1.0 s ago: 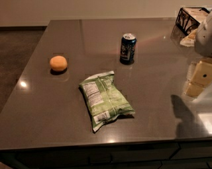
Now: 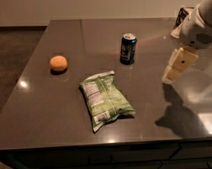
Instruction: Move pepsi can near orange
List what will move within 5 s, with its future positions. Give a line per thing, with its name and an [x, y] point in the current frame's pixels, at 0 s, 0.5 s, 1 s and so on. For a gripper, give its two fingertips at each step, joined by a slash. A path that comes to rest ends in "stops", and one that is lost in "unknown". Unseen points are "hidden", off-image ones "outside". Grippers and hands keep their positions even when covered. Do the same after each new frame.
blue Pepsi can: [128, 49] [128, 49] [128, 49] [128, 49] [128, 49] [128, 49] [127, 48] [117, 46] [103, 46] [93, 46] [87, 47]
robot gripper: [167, 82]/[166, 73] [153, 70]/[154, 63] [140, 59]/[141, 54] [127, 51]/[130, 46] [121, 51]/[126, 44] [121, 51]/[126, 43] [122, 48]/[127, 42] [113, 46]/[118, 40] [100, 47]/[104, 40] [91, 48]/[94, 41] [85, 49]/[89, 42]

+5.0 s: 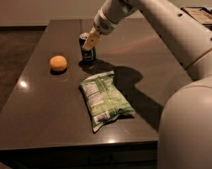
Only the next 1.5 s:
blue Pepsi can: [87, 47] [84, 49] [82, 50] [79, 51]
robot gripper: [85, 49]/[89, 42] [82, 51]/[86, 44] [79, 52]/[83, 45] [77, 53]/[81, 46]

